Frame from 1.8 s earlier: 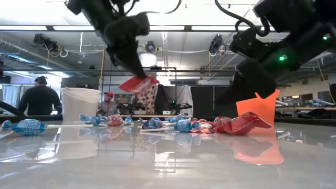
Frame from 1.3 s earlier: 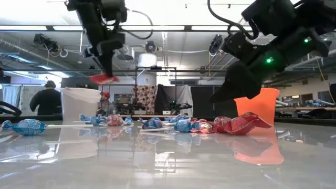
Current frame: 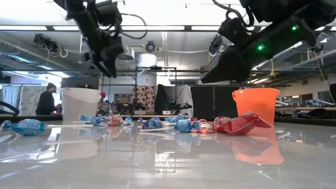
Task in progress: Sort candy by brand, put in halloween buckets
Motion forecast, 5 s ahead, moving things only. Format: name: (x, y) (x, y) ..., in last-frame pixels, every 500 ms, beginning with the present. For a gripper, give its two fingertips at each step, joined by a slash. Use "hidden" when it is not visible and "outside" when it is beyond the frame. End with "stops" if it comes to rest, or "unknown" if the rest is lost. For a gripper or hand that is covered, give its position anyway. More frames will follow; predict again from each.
red candy packet: (203, 127) (203, 127) (203, 127) (201, 124) (195, 111) (188, 98) (183, 79) (167, 57) (135, 75) (109, 79) (84, 78)
light blue lollipop: (178, 127) (178, 127) (178, 127) (178, 127) (173, 127) (169, 127) (165, 127) stops
dark blue lollipop: (154, 124) (154, 124) (154, 124) (152, 124) (145, 124) (138, 124) stops
robot's left gripper: (111, 77)/(116, 77) (139, 78)/(142, 74) (165, 103)/(170, 101) (185, 102)/(190, 98) (202, 112)/(211, 109) (176, 140)/(184, 140) (184, 74)/(187, 73) (170, 54)/(170, 54) (133, 83)/(133, 83) (101, 83)/(102, 83) (82, 78)/(83, 78)
robot's right gripper: (203, 82)/(204, 80) (206, 87)/(207, 86) (206, 87)/(207, 86) (215, 88)/(217, 86) (217, 80)/(219, 77) (237, 68)/(238, 68) (244, 72)/(244, 71) (241, 74)/(241, 73) (245, 77)/(245, 77) (255, 89)/(254, 88) (255, 97)/(254, 96)

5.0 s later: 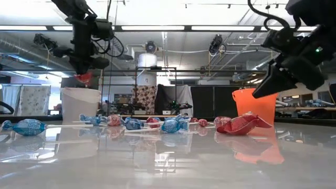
red candy packet: (244, 124) (244, 124) (244, 124) (244, 124) (244, 124) (236, 118) (217, 103) (164, 77) (107, 76) hidden hidden
robot's left gripper: (82, 78)/(83, 78) (81, 84)/(85, 85) (100, 79)/(105, 81) (167, 63)/(173, 60) (215, 87)/(223, 81) (238, 114)/(259, 110) (220, 116)/(227, 116) (153, 67)/(155, 67) (103, 70)/(105, 70) (85, 87)/(87, 87) (88, 89)/(93, 90)
robot's right gripper: (255, 97)/(254, 96) (245, 90)/(245, 89) (245, 94)/(244, 93) (242, 93)/(242, 93) (240, 69)/(240, 69) (256, 83)/(256, 83) (257, 81)/(257, 81) (247, 77)/(247, 78) (240, 74)/(239, 76) stops

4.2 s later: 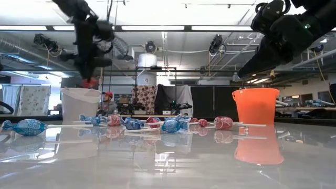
red candy packet: (90, 83) hidden hidden (85, 89) stops
pink-wrapped lollipop: (232, 123) (232, 123) (232, 123) (232, 123) (232, 123) (232, 123) (211, 99) (195, 77) (193, 71) (193, 69) (128, 40)
robot's left gripper: (88, 81)/(89, 82) (85, 90)/(86, 90) (87, 88)/(93, 89) (83, 69)/(89, 70) (103, 72)/(106, 71) (125, 77)/(126, 75) (150, 88)/(151, 85) (180, 76)/(183, 64) (189, 74)/(193, 62) (190, 69)/(193, 63) (138, 66)/(139, 61)
robot's right gripper: (240, 75)/(239, 76) (239, 75)/(239, 76) (241, 80)/(240, 81) (247, 108)/(247, 109) (259, 117)/(258, 119) (245, 130)/(244, 131) (227, 111)/(227, 111) (207, 84)/(207, 84) (205, 78)/(204, 78) (205, 75)/(205, 76) (205, 85)/(203, 89)

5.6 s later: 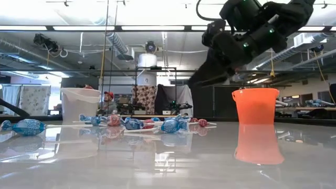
crimson-wrapped lollipop: (203, 123) (203, 123) (203, 123) (203, 123) (203, 123) (196, 121) (181, 115) (167, 91) (161, 72) (160, 68) (141, 36)
robot's left gripper: outside outside outside outside outside (86, 21)/(91, 12) (139, 72)/(146, 67) (143, 81)/(149, 78) (155, 67)/(160, 63) (158, 59)/(158, 59) (138, 29)/(138, 28)
robot's right gripper: (189, 83)/(190, 88) (203, 100)/(202, 102) (210, 108)/(209, 110) (212, 111)/(210, 111) (202, 102)/(199, 101) (204, 129)/(200, 127) (192, 119)/(192, 119) (178, 98)/(178, 98) (169, 79)/(169, 79) (168, 77)/(168, 77) (181, 103)/(183, 101)

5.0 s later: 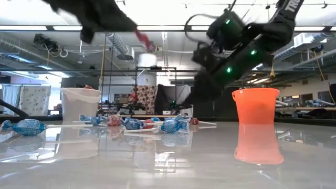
red-wrapped lollipop: (197, 122) (197, 122) (197, 122) (197, 122) (197, 122) (173, 104) (156, 70) (155, 64) hidden (158, 54) (158, 55)
robot's left gripper: (138, 29)/(138, 28) outside outside outside outside (96, 29)/(99, 20) (147, 48)/(151, 39) (147, 63)/(153, 55) (162, 55)/(168, 45) (168, 43)/(171, 39) (169, 37)/(169, 36)
robot's right gripper: (181, 103)/(183, 101) (194, 116)/(198, 114) (204, 123)/(208, 120) (205, 124)/(209, 122) (206, 126)/(206, 126) (186, 113)/(186, 113) (170, 78)/(170, 78) (170, 68)/(170, 68) (173, 59)/(173, 59) (174, 60)/(174, 61) (173, 63)/(173, 63)

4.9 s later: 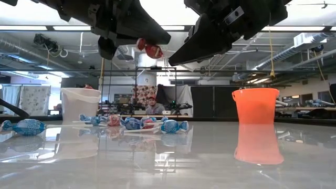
red-wrapped lollipop: (158, 54) (157, 60) (164, 51) (165, 46) (167, 41) (123, 32) hidden hidden hidden hidden hidden
robot's left gripper: (169, 38)/(169, 38) (170, 40)/(170, 40) (160, 64)/(169, 57) (172, 51)/(179, 37) (172, 45)/(174, 39) (137, 41)/(140, 36) outside outside outside outside (45, 29)/(46, 23)
robot's right gripper: (173, 62)/(173, 62) (170, 67)/(170, 67) (177, 59)/(177, 59) (181, 46)/(181, 46) (182, 44)/(182, 45) (173, 65)/(174, 66) (171, 117)/(177, 117) (161, 121)/(168, 124) (159, 109)/(163, 109) (137, 97)/(141, 97) (132, 95)/(136, 97)

